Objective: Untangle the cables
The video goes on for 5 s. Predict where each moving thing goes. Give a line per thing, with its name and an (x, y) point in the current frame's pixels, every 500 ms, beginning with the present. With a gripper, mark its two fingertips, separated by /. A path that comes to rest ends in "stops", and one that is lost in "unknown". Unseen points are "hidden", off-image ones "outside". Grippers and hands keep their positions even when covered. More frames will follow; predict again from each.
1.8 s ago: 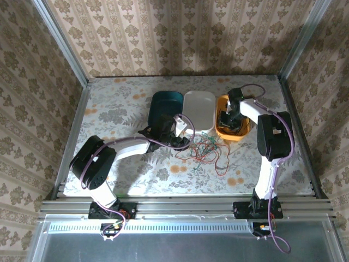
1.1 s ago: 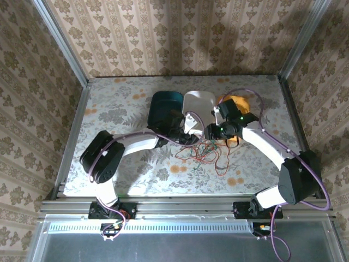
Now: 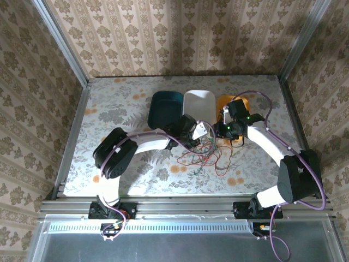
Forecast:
red cable: (195, 153) (200, 148) (197, 133) (198, 120) (196, 105) (188, 76) (190, 67) (204, 108) (201, 112) stops
green cable bundle: (203, 157) (199, 153) (198, 151) (204, 150) (206, 151) (206, 153) stops
robot's left gripper: (198, 139)/(198, 139) (198, 130)/(198, 130) (192, 115)/(192, 116) (191, 98)/(191, 99) (188, 82)/(188, 82) (176, 44)/(177, 44) (177, 37)/(177, 37) (197, 91)/(197, 91) (188, 98)/(188, 98) (191, 89)/(191, 89) (190, 103)/(191, 104)
robot's right gripper: (212, 134)/(220, 135) (208, 145)/(217, 146) (214, 148)/(215, 148) (215, 149)/(215, 149) (215, 149)/(216, 149) (216, 149)/(216, 149) (216, 149)/(217, 149) (217, 148)/(218, 148) (217, 145)/(218, 145) stops

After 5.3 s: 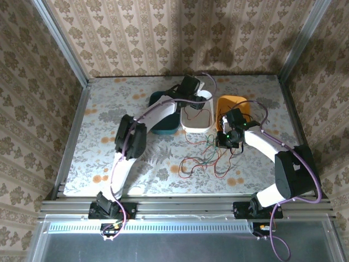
red cable: (198, 157) (199, 156) (199, 156) (203, 141) (207, 126) (199, 111) (191, 95) (184, 71) (165, 59) (173, 66) (189, 80)
green cable bundle: (207, 155) (207, 153) (207, 153) (205, 150) (203, 146) (205, 149) (207, 152) stops
robot's left gripper: (191, 95)/(201, 101) (195, 118)/(201, 127) (199, 135)/(202, 140) (204, 135)/(204, 135) (198, 100)/(199, 101) (180, 73)/(180, 73) (166, 54)/(166, 55) (155, 33)/(155, 33) (151, 26)/(151, 26) (163, 34)/(163, 34) (184, 56)/(184, 56)

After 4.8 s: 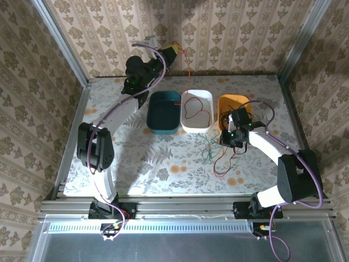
red cable: (184, 73) (196, 91) (202, 89) (203, 92) (204, 95) (204, 100) (201, 107) stops
robot's left gripper: (176, 46)/(176, 46) (194, 66)/(194, 66) (204, 64)/(204, 64) (205, 67)/(205, 68) (188, 65)/(189, 65) (194, 91)/(194, 91) (189, 102)/(190, 102) (186, 103)/(193, 100) (197, 99)/(205, 102) (206, 125)/(212, 134) (207, 129)/(211, 136)
robot's right gripper: (221, 142)/(222, 143) (221, 142)/(222, 143) (221, 142)/(222, 143) (221, 142)/(222, 143) (221, 142)/(222, 143) (221, 143)/(222, 143) (221, 143)/(222, 143) (221, 143)/(222, 143) (222, 142)/(222, 142) (217, 137)/(218, 138) (214, 138)/(214, 138)

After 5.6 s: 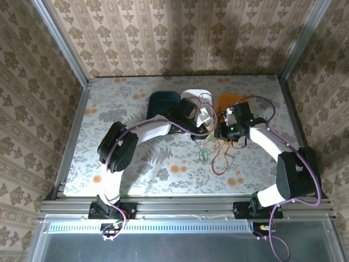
red cable: (220, 157) (218, 154) (216, 153) (217, 153) (229, 131) (249, 95) (224, 92) (207, 95) (202, 106) (201, 112) (200, 111)
green cable: (209, 139) (208, 138) (204, 138) (203, 138) (202, 139) (200, 140) (198, 140) stops
green cable bundle: (204, 152) (196, 153) (194, 153) stops
robot's left gripper: (210, 135)/(210, 135) (207, 135)/(207, 135) (202, 136)/(202, 137) (200, 137)/(200, 137) (198, 139)/(198, 139) (194, 143)/(195, 143) (192, 145)/(192, 145) (191, 144)/(192, 145) (191, 144)/(191, 145) (192, 143)/(192, 143) (191, 140)/(192, 140)
robot's right gripper: (214, 135)/(215, 136) (222, 130)/(228, 134) (224, 133)/(231, 136) (226, 163)/(229, 164) (234, 136)/(235, 137) (257, 105)/(257, 105) (246, 82)/(247, 82) (220, 89)/(221, 89) (208, 106)/(208, 106) (201, 111)/(207, 112) (209, 112)/(217, 113)

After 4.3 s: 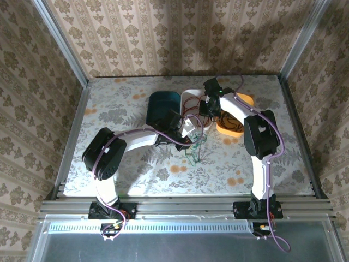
robot's left gripper: (191, 144)/(192, 144) (193, 141)/(193, 141) (190, 139)/(191, 140) (190, 141)/(190, 141) (189, 141)/(190, 142) (189, 142)/(190, 142) (193, 138)/(193, 138) (192, 140)/(192, 140) (184, 147)/(185, 147) stops
robot's right gripper: (203, 114)/(205, 114) (206, 99)/(215, 100) (202, 137)/(210, 137) (196, 136)/(204, 136) (197, 138)/(203, 138) (202, 141)/(203, 141) (214, 137)/(214, 137) (213, 138)/(213, 138) (212, 136)/(217, 138) (206, 139)/(212, 139) (204, 143)/(211, 141)

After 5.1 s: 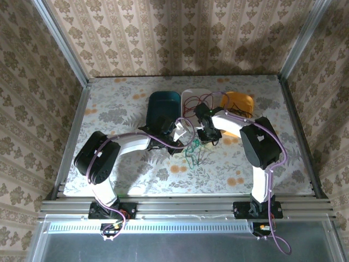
green cable: (196, 144) (200, 146) (209, 138) (218, 135) (240, 128) (210, 90) (170, 107) (166, 109) stops
robot's left gripper: (184, 148)/(184, 148) (180, 146)/(180, 146) (184, 141)/(184, 141) (183, 141)/(184, 142) (174, 150)/(175, 150) (167, 130)/(176, 135) (117, 130)/(129, 126) (126, 129)/(138, 127) (162, 130)/(171, 134) (179, 146)/(183, 153) (181, 152)/(181, 152)
robot's right gripper: (205, 142)/(210, 141) (219, 141)/(220, 141) (238, 127)/(238, 127) (259, 125)/(259, 125) (261, 116)/(261, 116) (214, 90)/(215, 90) (184, 84)/(185, 84) (168, 100)/(174, 99) (190, 114)/(197, 112) (196, 147)/(202, 145) (196, 152)/(202, 150)

